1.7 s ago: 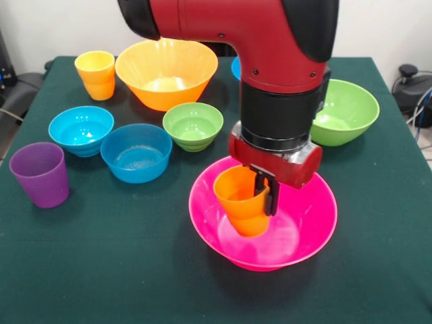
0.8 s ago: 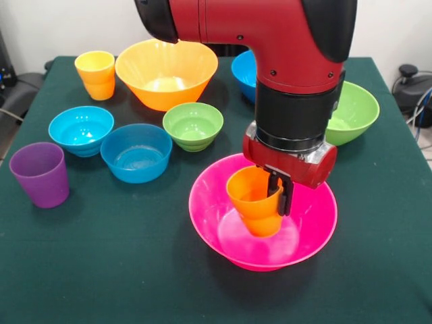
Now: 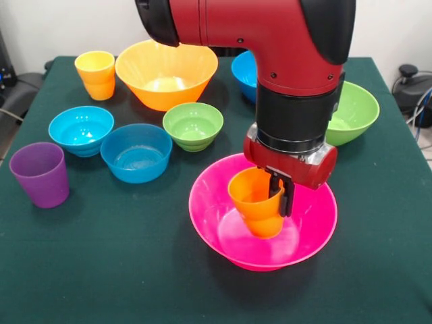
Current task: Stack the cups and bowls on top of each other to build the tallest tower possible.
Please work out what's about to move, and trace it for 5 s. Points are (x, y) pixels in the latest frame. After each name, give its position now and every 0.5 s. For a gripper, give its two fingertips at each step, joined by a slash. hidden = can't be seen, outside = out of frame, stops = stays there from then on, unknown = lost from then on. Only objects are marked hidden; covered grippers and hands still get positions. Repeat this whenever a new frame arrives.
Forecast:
orange plastic cup: (257, 202) (267, 203) (271, 204) (270, 204) (267, 200) (266, 176) (233, 162) (207, 151) (213, 151) (244, 159) (257, 169)
gripper: (281, 214)/(281, 214) (293, 215)/(293, 215) (295, 216)/(295, 216) (292, 216)/(292, 216) (290, 210)/(290, 210) (290, 188)/(290, 188) (267, 171)/(267, 171) (220, 163)/(220, 163) (229, 162)/(229, 162) (271, 171)/(271, 171) (281, 183)/(281, 183)

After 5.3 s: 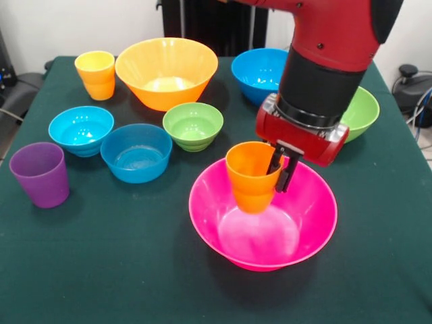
orange plastic cup: (254, 176) (249, 183) (250, 186) (254, 187) (258, 189) (260, 196) (263, 216) (268, 231) (263, 225) (255, 214) (253, 208)
gripper: (276, 190)/(276, 190) (269, 198)/(269, 198) (269, 200)/(269, 200) (274, 202)/(274, 202) (279, 203)/(279, 203) (281, 208)/(281, 208) (286, 231)/(286, 231) (290, 247)/(290, 247) (287, 244)/(287, 244) (277, 229)/(277, 229) (276, 226)/(276, 226)

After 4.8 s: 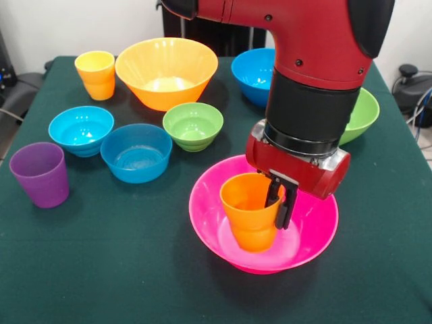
orange plastic cup: (252, 211) (254, 205) (256, 199) (256, 197) (257, 196) (257, 196) (257, 197) (257, 200) (257, 203) stops
gripper: (275, 226)/(275, 226) (278, 222)/(278, 222) (277, 213)/(277, 213) (277, 211)/(277, 211) (277, 211)/(277, 211) (277, 211)/(277, 211) (277, 212)/(277, 212) (277, 215)/(277, 215) stops

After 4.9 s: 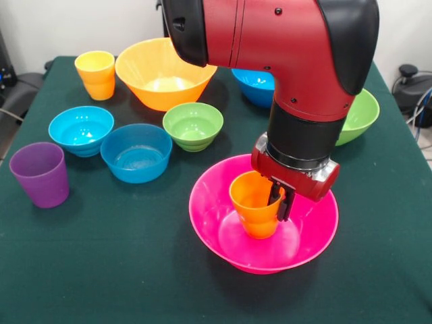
orange plastic cup: (257, 204) (262, 208) stops
gripper: (278, 218)/(278, 218) (291, 228)/(266, 214) (292, 232)/(266, 218) (293, 232)/(267, 217) (298, 226)/(270, 211) (311, 175)/(281, 160) (333, 127)/(298, 112) (353, 94)/(320, 81) (360, 97)/(328, 85) (361, 95)/(329, 82) (359, 93)/(327, 80)

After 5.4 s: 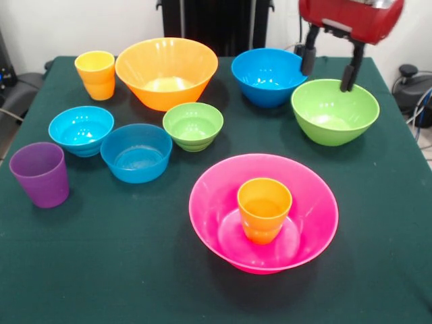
gripper: (344, 90)/(314, 78) (286, 72)/(263, 59) (263, 54)/(245, 42) (270, 51)/(253, 41) (246, 40)/(230, 31) (200, 36)/(182, 28) (202, 41)/(179, 39) (245, 47)/(219, 48) (291, 56)/(265, 58) (277, 53)/(250, 53) (259, 46)/(232, 45)

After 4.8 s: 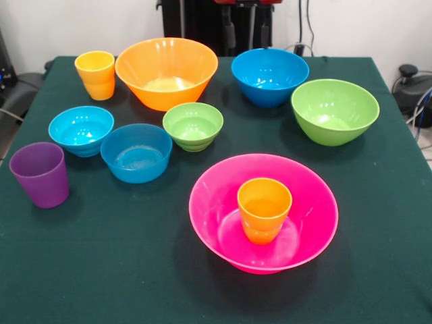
gripper: (263, 47)/(236, 47) (254, 46)/(228, 44) (231, 44)/(205, 40) (206, 38)/(181, 33) (206, 71)/(182, 67) (220, 87)/(198, 84) (226, 92)/(205, 89) (226, 89)/(205, 85) (227, 69)/(205, 65) (228, 56)/(207, 52) (222, 57)/(203, 53)

